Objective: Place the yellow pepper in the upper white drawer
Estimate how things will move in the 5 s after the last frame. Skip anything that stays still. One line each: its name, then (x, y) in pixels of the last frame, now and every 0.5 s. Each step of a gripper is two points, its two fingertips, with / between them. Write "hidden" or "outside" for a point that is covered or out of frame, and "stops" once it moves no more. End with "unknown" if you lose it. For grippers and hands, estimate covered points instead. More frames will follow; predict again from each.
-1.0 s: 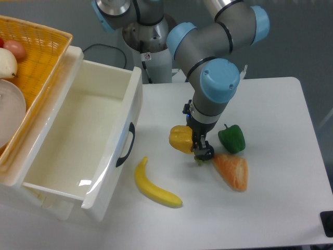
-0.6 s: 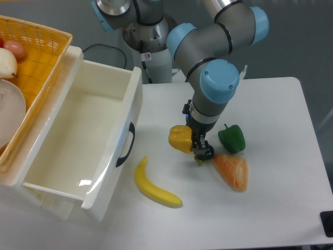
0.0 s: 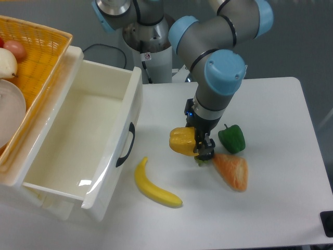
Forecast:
yellow bell pepper: (184, 141) (184, 141) (165, 132) (142, 120) (115, 111) (95, 109) (92, 112) (89, 121) (85, 157) (82, 184) (83, 183)
gripper: (196, 146)/(192, 133) (197, 146)/(190, 134) (178, 137)/(168, 125) (154, 123)/(143, 111) (126, 116)/(115, 103) (105, 116)/(94, 102) (106, 119)/(95, 104) (104, 124)/(89, 102) (105, 130)/(87, 101) (120, 134)/(100, 106) (154, 144)/(131, 119)

